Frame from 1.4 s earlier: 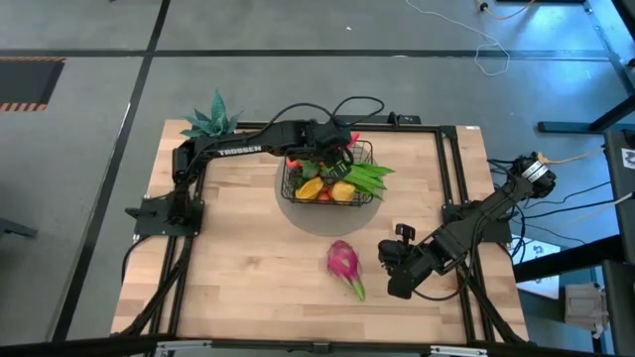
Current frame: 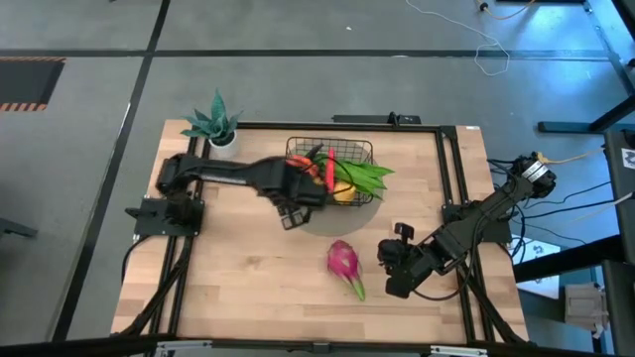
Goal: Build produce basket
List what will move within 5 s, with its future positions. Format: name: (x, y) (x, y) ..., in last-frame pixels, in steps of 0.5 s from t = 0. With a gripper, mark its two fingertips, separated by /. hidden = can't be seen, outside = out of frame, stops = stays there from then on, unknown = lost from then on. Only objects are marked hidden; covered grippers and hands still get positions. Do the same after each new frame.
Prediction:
pink dragon fruit: (344, 265) (344, 265) (344, 265) (344, 265) (344, 265) (344, 265) (344, 265) (344, 265) (344, 265) (344, 265) (355, 253)
robot's left gripper: (281, 188)/(285, 199) (236, 185)/(241, 196) (263, 193)/(265, 205) (263, 203)/(261, 216) (262, 202)/(261, 215) (249, 192)/(248, 205) (245, 186)/(245, 199) (249, 190)/(249, 202) (252, 194)/(252, 206) stops
robot's right gripper: (380, 265)/(382, 257) (378, 267)/(379, 258) (376, 268)/(378, 259) (375, 267)/(376, 259) (374, 267)/(376, 259) (374, 266)/(375, 257) (373, 265)/(374, 257) (369, 265)/(370, 257) (364, 269)/(366, 260) (355, 294)/(356, 286) (364, 283)/(367, 276)

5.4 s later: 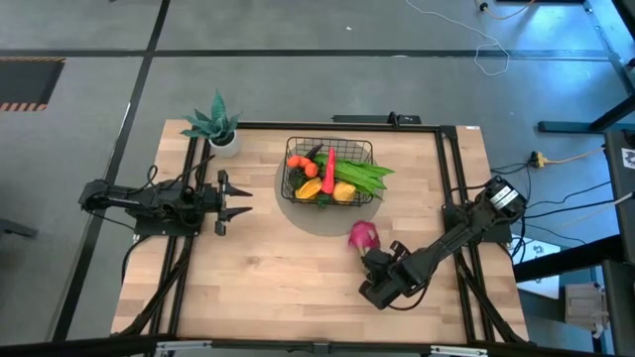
pink dragon fruit: (365, 241) (361, 244) (358, 252) (328, 248) (312, 237) (318, 198) (337, 147) (330, 156) (327, 172) (329, 184) (330, 185)
robot's right gripper: (370, 271)/(374, 265) (369, 268)/(373, 264) (377, 270)/(377, 270) (350, 276)/(350, 276) (334, 237)/(334, 237) (336, 180)/(336, 180) (362, 136)/(362, 136) (355, 146)/(355, 146) (354, 166)/(354, 166) (356, 181)/(357, 180) (364, 182)/(365, 174)

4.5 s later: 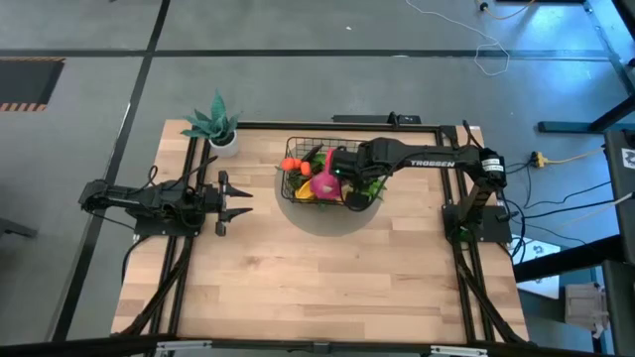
robot's right gripper: (356, 181)/(357, 180) (364, 182)/(365, 174) (368, 166)/(370, 156) (375, 175)/(376, 167) (378, 165)/(380, 157) (373, 152)/(374, 143) (370, 176)/(372, 168) (376, 187)/(377, 180) (374, 186)/(375, 179) (374, 183)/(374, 183) (368, 178)/(368, 178)

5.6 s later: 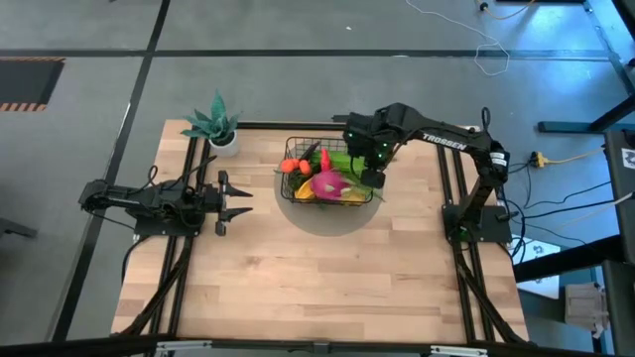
robot's right gripper: (371, 166)/(371, 166) (374, 176)/(374, 176) (382, 175)/(384, 169) (375, 181)/(380, 173) (363, 201)/(364, 189) (359, 232)/(358, 220) (378, 251)/(376, 240) (390, 252)/(388, 241) (393, 244)/(391, 234) (397, 215)/(395, 204) (410, 204)/(408, 194)

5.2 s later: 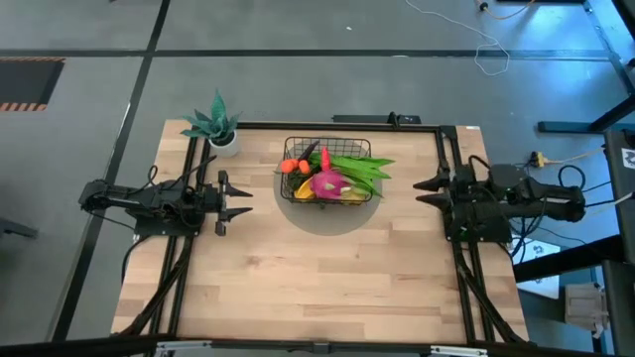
robot's right gripper: (415, 199)/(413, 189) (432, 186)/(431, 175) (442, 187)/(439, 174) (430, 199)/(427, 186) (426, 206)/(423, 193) (408, 215)/(405, 203) (399, 213)/(397, 201) stops

